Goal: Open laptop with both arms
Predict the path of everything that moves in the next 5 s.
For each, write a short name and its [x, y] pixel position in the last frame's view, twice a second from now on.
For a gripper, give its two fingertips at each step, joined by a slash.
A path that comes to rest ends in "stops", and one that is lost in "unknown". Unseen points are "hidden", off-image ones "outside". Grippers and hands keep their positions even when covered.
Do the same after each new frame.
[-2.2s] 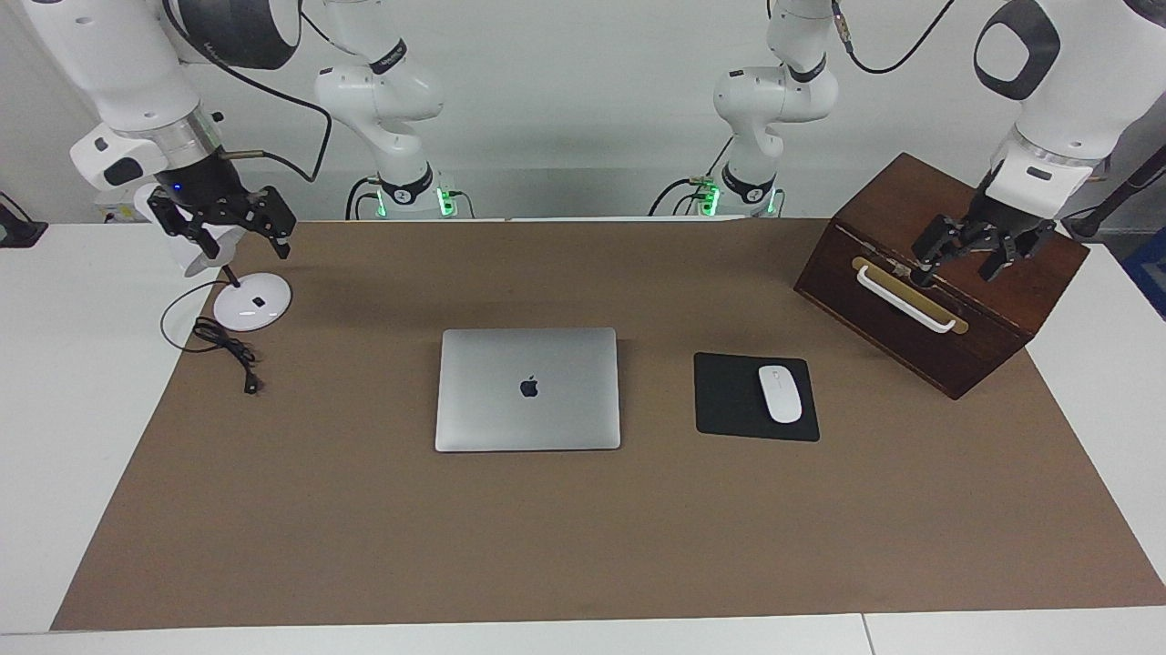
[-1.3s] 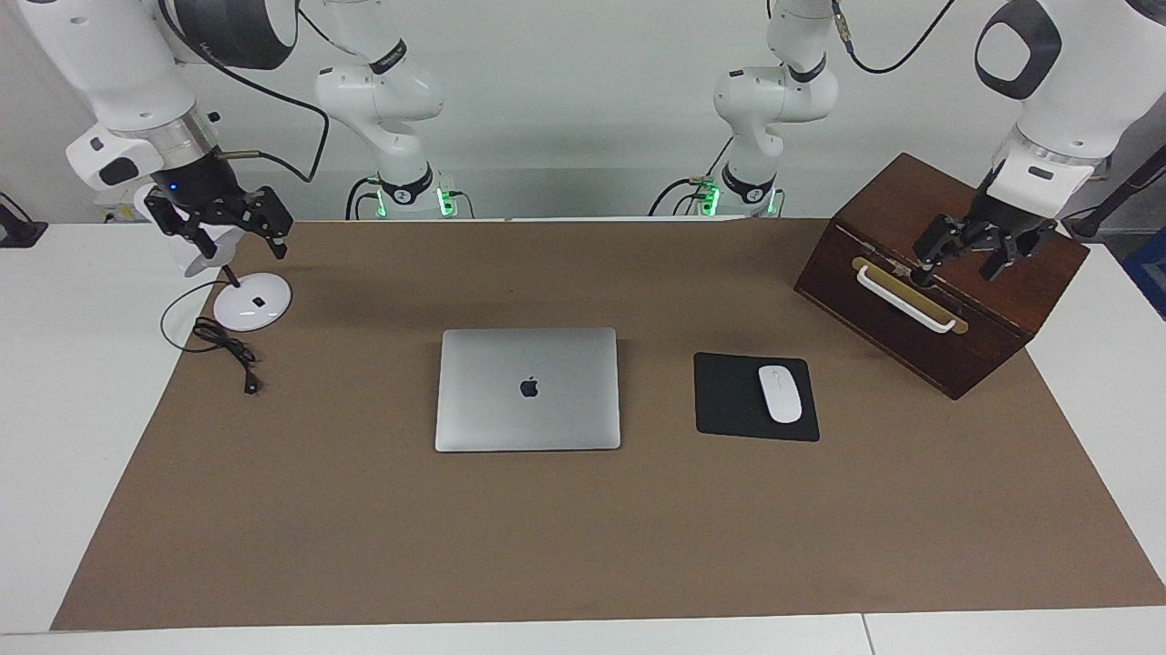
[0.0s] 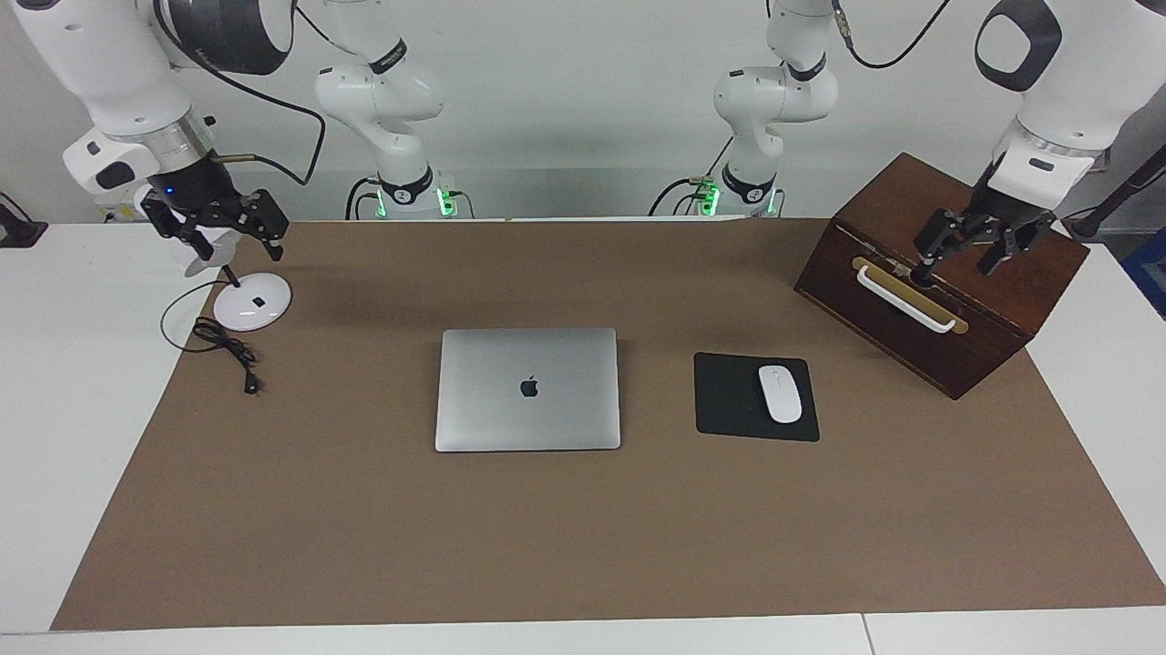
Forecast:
robot's left gripper: [926, 273]/[983, 269] [949, 276]/[956, 276] [960, 280]/[961, 280] [972, 301]/[973, 301] [923, 333]/[923, 333] [826, 335]/[827, 335] [760, 326]/[760, 326] [717, 319]/[718, 319] [677, 323]/[678, 323] [642, 322]/[642, 323] [630, 327]/[630, 327]
robot's right gripper: [210, 256]/[275, 256] [213, 261]/[269, 261] [233, 275]/[294, 276] [314, 286]/[359, 290] [395, 284]/[427, 289] [451, 278]/[473, 285] [486, 285]/[503, 293] [517, 288]/[532, 298] [535, 287]/[547, 297] [539, 292]/[550, 304] [534, 297]/[545, 310]

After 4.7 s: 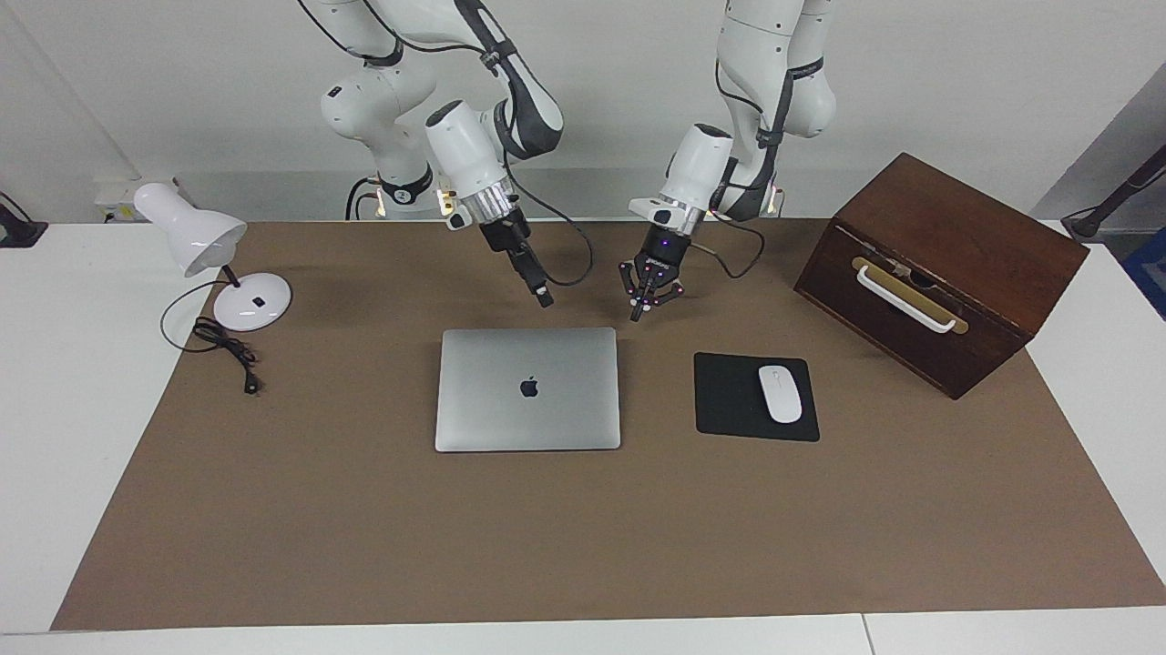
robot's left gripper: [634, 321]/[634, 321] [621, 332]/[622, 332] [614, 344]/[614, 344] [610, 352]/[610, 352] stops
robot's right gripper: [538, 293]/[548, 305] [528, 302]/[539, 315] [526, 307]/[537, 320] [518, 317]/[530, 330] [517, 324]/[530, 338] [519, 329]/[532, 343] [523, 331]/[536, 345] [530, 331]/[544, 346] [540, 336]/[554, 351] [548, 341]/[564, 357] [551, 339]/[576, 354]

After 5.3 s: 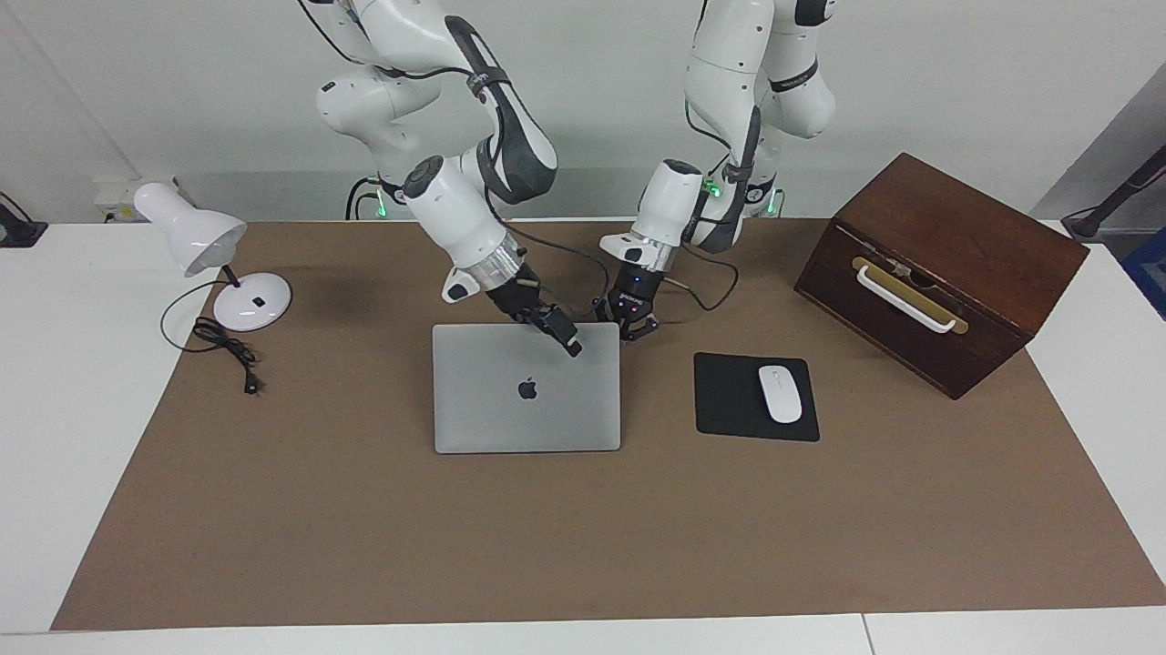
robot's right gripper: [546, 340]/[575, 353] [529, 345]/[567, 355] [520, 350]/[562, 359] [510, 348]/[553, 358] [501, 352]/[547, 362] [489, 355]/[539, 363] [482, 357]/[534, 365] [472, 364]/[527, 370] [457, 373]/[515, 376] [448, 377]/[508, 378] [438, 382]/[498, 381]

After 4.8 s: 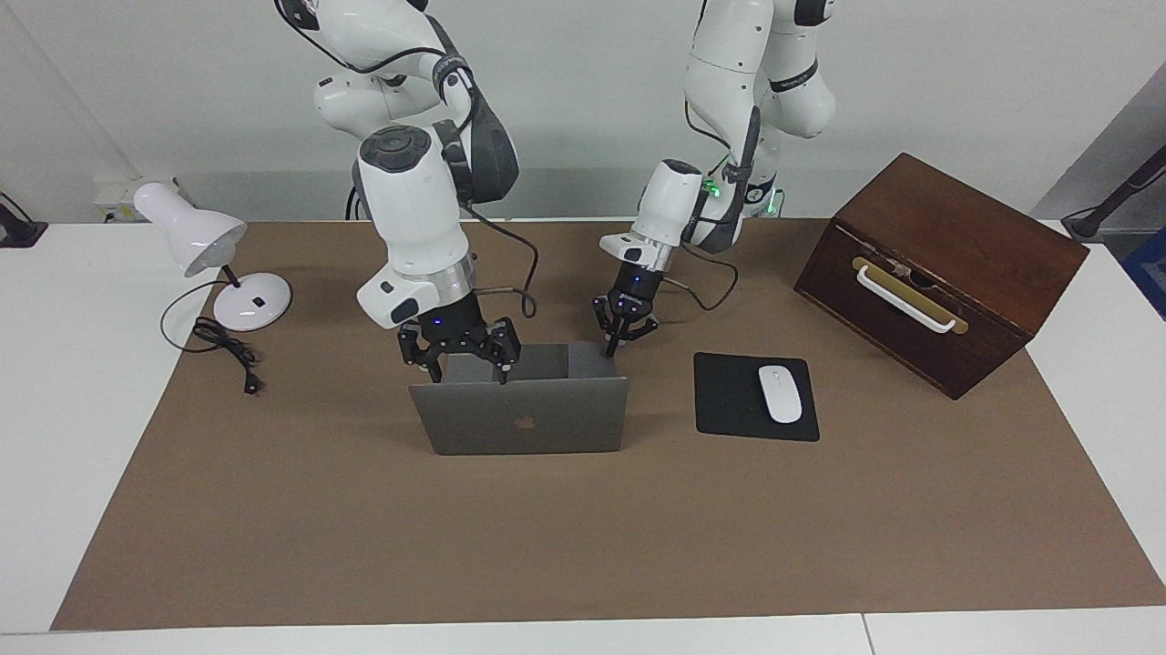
robot's left gripper: [609, 355]/[609, 356] [609, 355]/[609, 356] [609, 355]/[609, 356] [609, 355]/[609, 356] [609, 355]/[609, 356] [609, 355]/[610, 356] [619, 368]/[619, 368] [630, 379]/[630, 379] [657, 373]/[657, 373] [702, 363]/[702, 363] [784, 339]/[785, 339]
robot's right gripper: [440, 381]/[501, 380] [433, 386]/[494, 383] [423, 392]/[485, 389] [433, 385]/[493, 382] [422, 348]/[479, 347] [356, 290]/[414, 283] [272, 285]/[335, 279] [257, 286]/[321, 282] stops

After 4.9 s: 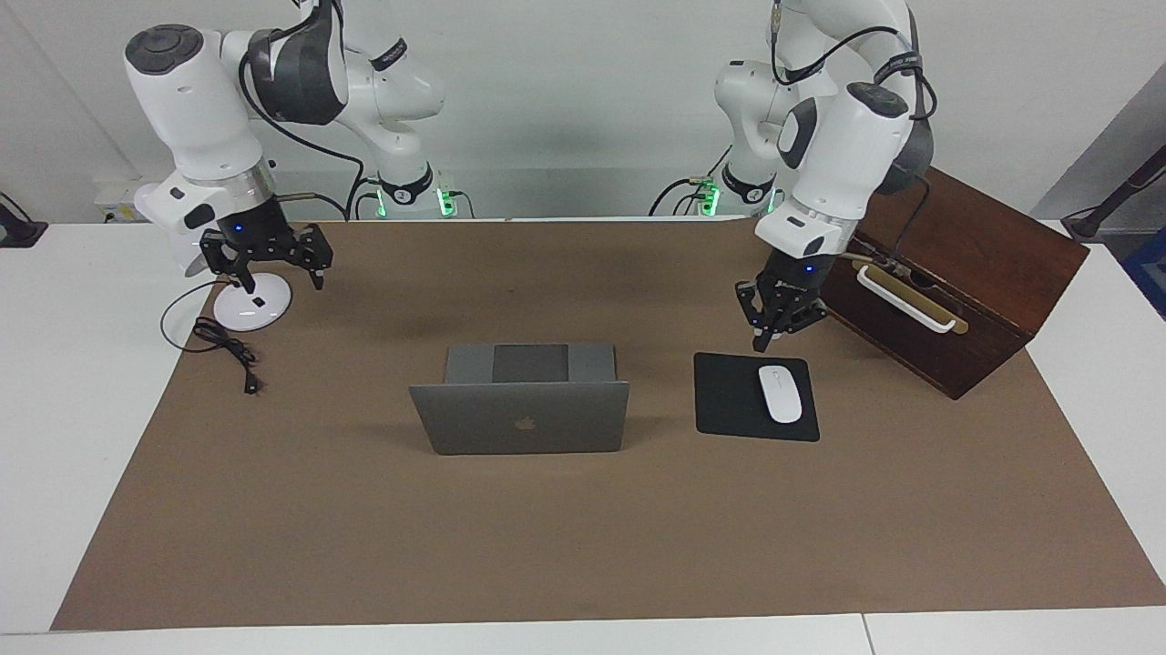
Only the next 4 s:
robot's left gripper: [760, 348]/[760, 348] [850, 313]/[851, 313] [919, 286]/[919, 286] [933, 278]/[953, 278] [919, 273]/[977, 269] [916, 271]/[975, 268] [902, 261]/[955, 254] stops

